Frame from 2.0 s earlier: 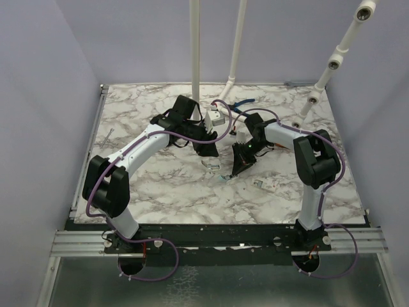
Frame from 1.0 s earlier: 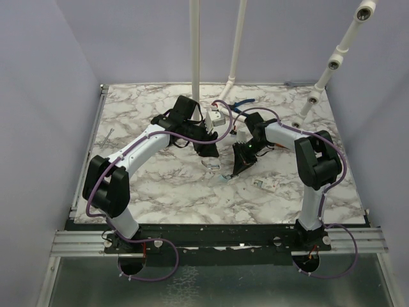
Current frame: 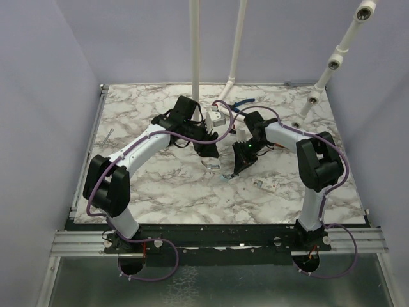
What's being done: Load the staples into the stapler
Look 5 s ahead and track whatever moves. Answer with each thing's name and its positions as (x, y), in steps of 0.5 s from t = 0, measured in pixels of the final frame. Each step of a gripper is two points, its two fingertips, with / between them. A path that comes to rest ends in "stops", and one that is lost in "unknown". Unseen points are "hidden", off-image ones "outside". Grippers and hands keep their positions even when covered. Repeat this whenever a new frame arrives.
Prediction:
strip of staples: (259, 184) (259, 184) (259, 184) (259, 184) (259, 184) hidden hidden hidden hidden hidden (231, 155)
robot's left gripper: (217, 148)/(219, 156) (217, 149)/(220, 156) (217, 148)/(220, 156) (208, 154)/(211, 164) (206, 146)/(210, 157) (205, 144)/(210, 156) stops
robot's right gripper: (235, 172)/(237, 172) (236, 172)/(237, 172) (236, 170)/(237, 169) (237, 165)/(239, 163) (251, 182)/(253, 178) (256, 183)/(258, 180) (256, 185)/(258, 182) (257, 184)/(257, 182) (256, 183)/(257, 182) (256, 179)/(256, 179) (241, 163)/(241, 163)

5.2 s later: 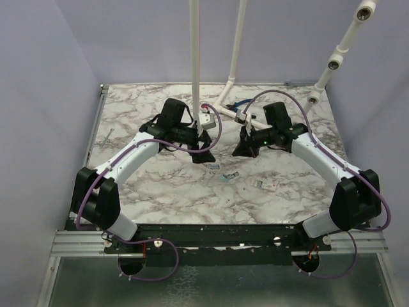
strip of staples: (231, 155) (228, 155) (226, 156) (226, 159) (227, 160) (226, 160) (223, 161) hidden hidden hidden hidden
robot's left gripper: (212, 142)/(216, 160) (226, 149)/(226, 164) (227, 152)/(227, 163) (228, 155)/(227, 161) (227, 156)/(227, 160) (226, 158)/(226, 160) (223, 158)/(223, 159) (217, 152)/(217, 154) (215, 155)/(216, 156) stops
robot's right gripper: (233, 154)/(233, 153) (228, 151)/(228, 150) (227, 154)/(227, 154) (227, 157)/(227, 157) (227, 158)/(227, 157) (227, 158)/(227, 157) (228, 160)/(228, 157) (227, 157)/(228, 153) (227, 157)/(228, 154) (222, 155)/(224, 154) (221, 150)/(222, 150)

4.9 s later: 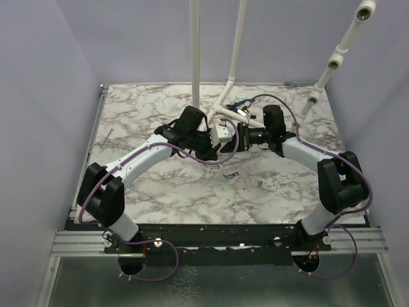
robot's left gripper: (217, 157)/(218, 159) (218, 155)/(218, 156) (218, 155)/(218, 156) (217, 155)/(217, 156) (216, 155)/(217, 156) (215, 156)/(216, 157) (216, 153)/(217, 157) (216, 151)/(218, 156) (209, 147)/(212, 154) stops
robot's right gripper: (221, 150)/(223, 150) (219, 152)/(221, 152) (218, 153)/(219, 153) (217, 152)/(218, 153) (216, 152)/(217, 153) (215, 154)/(216, 154) (216, 153)/(216, 153) (218, 151)/(218, 151) (225, 155)/(228, 152) (229, 170)/(232, 165) (228, 170)/(230, 167)

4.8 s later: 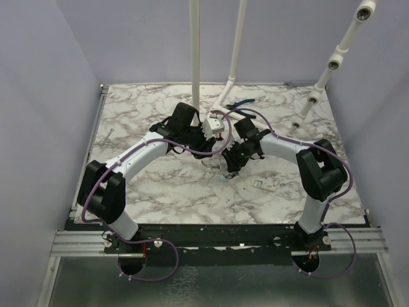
robot's left gripper: (209, 148)/(212, 155) (210, 148)/(213, 155) (210, 148)/(213, 155) (214, 145)/(217, 160) (218, 155)/(214, 165) (225, 158)/(221, 167) (225, 160)/(222, 165) (224, 161)/(222, 165) (223, 161)/(221, 166) (222, 160)/(221, 164) (221, 161)/(221, 161)
robot's right gripper: (229, 171)/(232, 167) (229, 168)/(229, 167) (231, 164)/(231, 164) (225, 156)/(225, 156) (223, 162)/(223, 162) (223, 164)/(223, 163) (223, 164)/(223, 164) (223, 164)/(223, 164) (222, 163)/(222, 163) (221, 162)/(221, 162) (221, 160)/(221, 160)

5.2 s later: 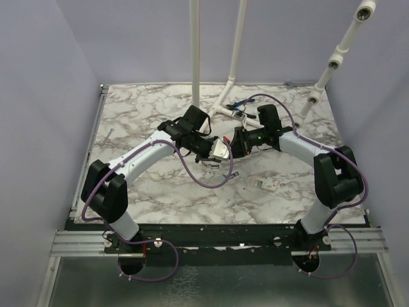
robot's left gripper: (221, 162)/(221, 162) (222, 162)/(222, 162) (216, 157)/(215, 161) (216, 157)/(215, 161) (216, 157)/(216, 162) (217, 157)/(216, 162) (217, 157)/(216, 162) (217, 154)/(216, 163) (219, 150)/(217, 161) (215, 142)/(216, 163) (214, 141)/(215, 162)
robot's right gripper: (223, 158)/(222, 157) (224, 157)/(224, 156) (227, 162)/(231, 157) (231, 168)/(235, 162) (231, 170)/(234, 165) (232, 172)/(234, 168) (232, 169)/(233, 168) (230, 168)/(231, 167) (242, 156)/(243, 154) (257, 177)/(260, 172) (262, 186)/(267, 176)

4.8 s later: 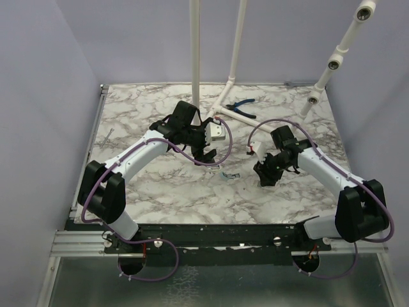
robot's left gripper: (214, 141)/(215, 162) (214, 141)/(216, 162) (231, 150)/(231, 171) (225, 139)/(228, 159) (222, 136)/(226, 156) (222, 136)/(226, 156) (221, 137)/(225, 156) (220, 136)/(224, 156) stops
robot's right gripper: (262, 185)/(266, 177) (262, 188)/(267, 176) (268, 190)/(270, 183) (269, 181)/(270, 176) (280, 187)/(280, 183) (282, 191)/(283, 186) (279, 194)/(280, 186) (270, 189)/(271, 177) (264, 185)/(264, 180) (263, 187)/(263, 182) (263, 188)/(263, 183)

